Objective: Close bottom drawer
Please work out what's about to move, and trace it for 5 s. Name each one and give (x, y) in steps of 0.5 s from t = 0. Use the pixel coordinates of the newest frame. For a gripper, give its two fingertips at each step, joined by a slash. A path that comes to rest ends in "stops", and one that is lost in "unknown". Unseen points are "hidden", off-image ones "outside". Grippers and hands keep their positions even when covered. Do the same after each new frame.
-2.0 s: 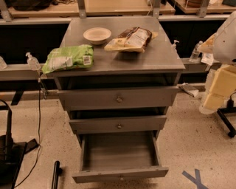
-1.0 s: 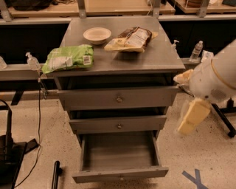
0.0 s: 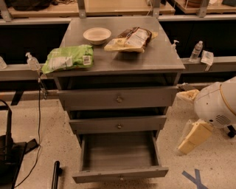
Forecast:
robot gripper with yellow fingers: (177, 95)/(178, 153) (157, 104)/(157, 154) (136, 113)/(135, 155) (123, 122)/(120, 157) (125, 127)/(121, 162) (129, 135)/(125, 170) (139, 148)/(136, 185) (138, 148)/(136, 185) (134, 150)/(134, 187) (133, 153)/(134, 188) (136, 154)/(137, 188)

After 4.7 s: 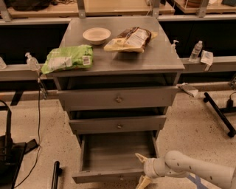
robot gripper with yellow fingers: (136, 154)/(137, 188) (135, 154)/(137, 188) (136, 154)/(137, 188) (136, 154)/(136, 188) (136, 154)/(135, 186) (135, 152)/(134, 183) (136, 150)/(133, 181) (136, 148)/(134, 179) (136, 146)/(134, 177) (136, 141)/(133, 172) (136, 139)/(133, 168)

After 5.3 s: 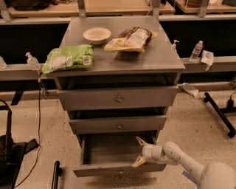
grey wooden drawer: (120, 152) (120, 152) (120, 152) (120, 152) (120, 152) (120, 151) (119, 149) (119, 149) (119, 148) (119, 146) (119, 145)
robot gripper with yellow fingers: (136, 137)/(132, 166) (134, 142)/(132, 170) (131, 155)/(130, 172) (129, 173)/(129, 176) (130, 180)/(130, 182) (130, 178)/(130, 180) (130, 172)/(130, 174) (130, 171)/(130, 173) (131, 168)/(131, 170) (130, 166)/(130, 168) (129, 166)/(129, 168)

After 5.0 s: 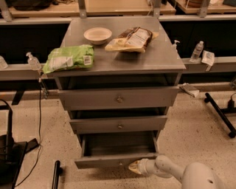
grey wooden drawer: (119, 145) (119, 144) (119, 143) (119, 141) (119, 138) (118, 138) (118, 136) (118, 135) (118, 134) stops
robot gripper with yellow fingers: (129, 166)/(129, 168) (129, 164)/(129, 166) (129, 162)/(129, 164) (130, 159)/(130, 161) (130, 154)/(130, 156) (130, 153)/(130, 155) (129, 150)/(129, 152) (130, 149)/(130, 151) (130, 147)/(130, 149) (130, 146)/(130, 147) (130, 145)/(130, 147)

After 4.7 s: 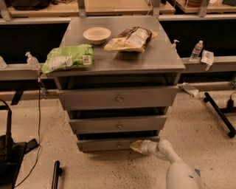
robot gripper with yellow fingers: (130, 145)/(130, 147) (130, 145)/(130, 147) (130, 145)/(130, 147) (130, 145)/(130, 147) (130, 145)/(130, 147) (130, 145)/(130, 147) (130, 145)/(130, 147) (130, 145)/(130, 147) (130, 145)/(130, 147) (133, 143)/(131, 151) (138, 142)/(133, 166)

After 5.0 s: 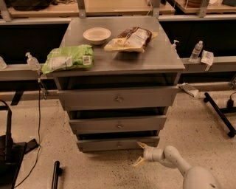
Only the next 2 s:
robot gripper with yellow fingers: (138, 142)/(133, 166) (137, 142)/(133, 165) (136, 143)/(131, 162) (135, 144)/(130, 160) (133, 147)/(130, 164)

